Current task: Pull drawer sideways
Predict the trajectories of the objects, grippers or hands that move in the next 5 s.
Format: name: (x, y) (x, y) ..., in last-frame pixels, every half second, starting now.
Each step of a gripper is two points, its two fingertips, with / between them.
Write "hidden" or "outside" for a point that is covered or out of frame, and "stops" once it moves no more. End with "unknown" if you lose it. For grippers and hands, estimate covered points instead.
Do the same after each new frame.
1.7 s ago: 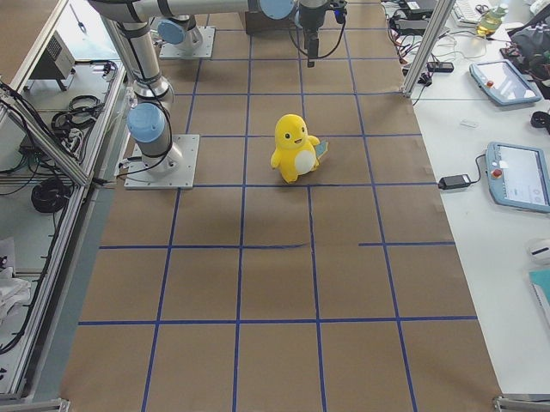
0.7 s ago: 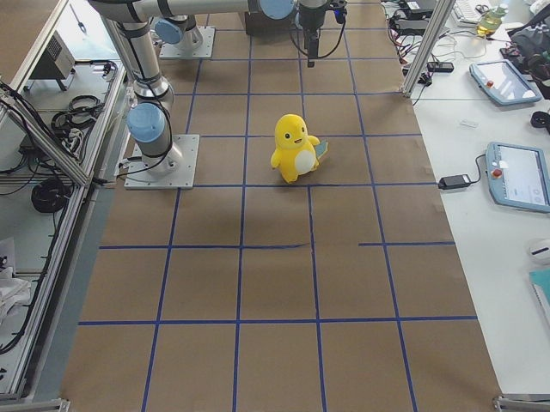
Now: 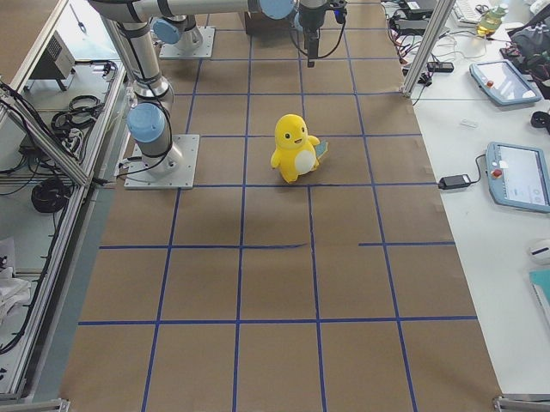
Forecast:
left gripper: (299, 23)/(299, 20) (300, 23)/(300, 20) (301, 22)/(301, 18) (302, 17)/(302, 13) (302, 12)/(302, 9) outside outside outside outside outside outside

